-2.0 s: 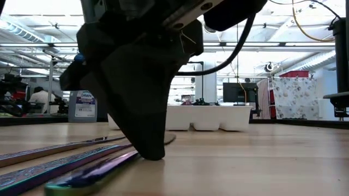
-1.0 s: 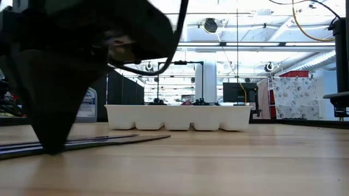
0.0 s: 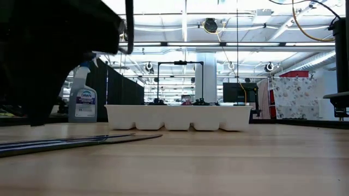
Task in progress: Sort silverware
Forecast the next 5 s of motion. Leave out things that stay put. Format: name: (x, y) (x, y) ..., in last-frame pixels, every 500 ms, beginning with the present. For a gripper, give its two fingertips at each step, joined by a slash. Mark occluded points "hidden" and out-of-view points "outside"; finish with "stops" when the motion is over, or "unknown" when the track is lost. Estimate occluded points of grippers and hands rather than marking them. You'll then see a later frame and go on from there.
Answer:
iridescent serrated table knife: (55, 143) (55, 144) (55, 145) (58, 146) (61, 146) stops
robot's left gripper: (12, 105)/(31, 123) outside (19, 155)/(13, 171) (19, 158)/(17, 163) (21, 151)/(21, 151) (34, 139)/(34, 139) (30, 137)/(30, 137) (56, 54)/(56, 54) (38, 20)/(38, 20) outside outside
robot's right gripper: outside outside outside outside outside outside outside (236, 24)/(236, 24) (180, 34)/(180, 34) (135, 100)/(135, 100) (130, 123)/(130, 123)

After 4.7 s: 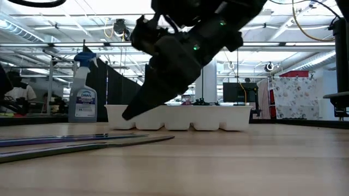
robot's left gripper: (0, 91)/(0, 91) (1, 93)/outside outside (12, 124)/outside outside outside outside outside outside outside outside
robot's right gripper: (125, 114)/(125, 114) (133, 130)/(133, 130) (134, 137)/(134, 137) (139, 142)/(139, 142) (139, 142)/(139, 142) (140, 144)/(140, 144) (140, 144)/(140, 144) (140, 144)/(140, 144) (140, 144)/(140, 144) (141, 145)/(141, 145) (135, 135)/(135, 135)

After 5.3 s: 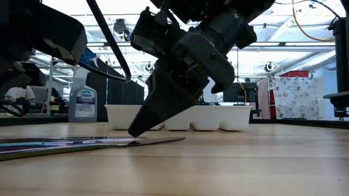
iridescent serrated table knife: (76, 148) (77, 147) (81, 149) (81, 149) (81, 149) (81, 149) (82, 149) (83, 149) stops
iridescent serrated table knife: (63, 144) (64, 143) (67, 144) (67, 144) (67, 144) (68, 144) (70, 144) stops
robot's right gripper: (132, 132)/(132, 131) (131, 130)/(131, 129) (131, 129)/(130, 128) (132, 130)/(131, 129) (130, 129)/(129, 127) (127, 126)/(127, 125) (124, 123)/(124, 122) (122, 121)/(122, 121) (126, 126)/(126, 125) (132, 130)/(132, 130) (143, 138)/(143, 138)

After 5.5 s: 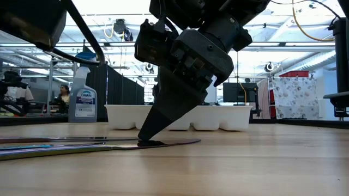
iridescent serrated table knife: (87, 149) (91, 149) (94, 150) (98, 150) (101, 151) stops
robot's left gripper: outside outside outside outside outside outside outside (16, 100)/(16, 100) (11, 131)/outside outside outside
robot's right gripper: (142, 137)/(142, 138) (142, 138)/(140, 138) (141, 138)/(140, 138) (142, 138)/(140, 138) (143, 140)/(139, 138) (137, 132)/(133, 130) (131, 126)/(128, 124) (131, 125)/(127, 123) (142, 134)/(137, 131) (144, 135)/(138, 132) (139, 133)/(135, 128)

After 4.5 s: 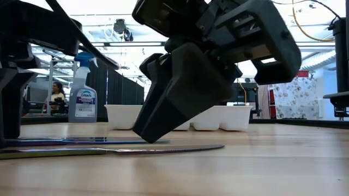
iridescent serrated table knife: (76, 143) (76, 142) (76, 142) (72, 140) (68, 138) stops
robot's left gripper: outside outside outside (8, 143)/(7, 144) (7, 132)/(5, 133) (9, 119)/(2, 126) (36, 88)/(22, 97) (82, 41)/(75, 21) (72, 106)/(55, 111) (83, 31)/(80, 25) (50, 67)/(40, 47)
robot's right gripper: (144, 135)/(138, 132) (139, 133)/(135, 128) (124, 121)/(123, 117) (119, 116)/(118, 112) (119, 116)/(118, 112) (123, 119)/(120, 114) (125, 98)/(122, 95) (163, 22)/(154, 31) (197, 41)/(181, 48) (208, 39)/(188, 47) (217, 56)/(199, 61)

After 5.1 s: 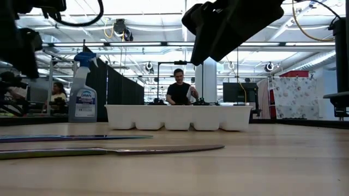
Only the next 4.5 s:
iridescent serrated table knife: (68, 138) (68, 138) (68, 138) (69, 138) (69, 137) (69, 133) (72, 130) (74, 129) (76, 124) (77, 104)
robot's left gripper: (36, 76)/(18, 52) outside (24, 120)/(1, 117) (32, 146)/(10, 156) (31, 145)/(12, 154) (28, 147)/(23, 149) (31, 142)/(31, 143) (35, 141)/(35, 141) (42, 135)/(42, 135) (56, 99)/(56, 99)
robot's right gripper: (214, 58)/(197, 63) (212, 58)/(196, 64) (196, 52)/(184, 58) (191, 54)/(180, 60) (191, 54)/(180, 60) (191, 54)/(180, 60) (191, 54)/(180, 60) (191, 54)/(180, 60) (196, 56)/(184, 61) (225, 7)/(208, 21)

